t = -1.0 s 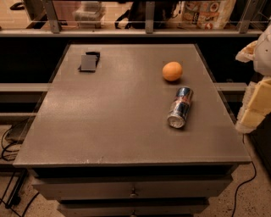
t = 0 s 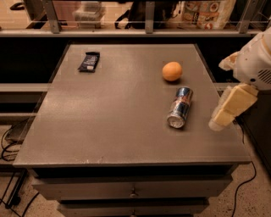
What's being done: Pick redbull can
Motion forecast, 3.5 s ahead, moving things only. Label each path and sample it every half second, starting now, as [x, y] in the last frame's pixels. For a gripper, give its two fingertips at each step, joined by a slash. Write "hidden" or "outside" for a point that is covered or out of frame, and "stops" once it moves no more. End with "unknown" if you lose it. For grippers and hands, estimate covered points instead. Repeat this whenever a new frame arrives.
Red Bull can: [180, 107] [180, 107] [180, 107] [180, 107] [180, 104] [181, 100] [185, 83] [196, 50]
robot gripper: [213, 127]/[220, 65] [192, 125]/[206, 73] [175, 124]/[194, 79] [169, 124]/[186, 88] [167, 121]/[182, 89] [168, 117]/[181, 87] [174, 101]/[186, 70] [184, 72]/[196, 37]

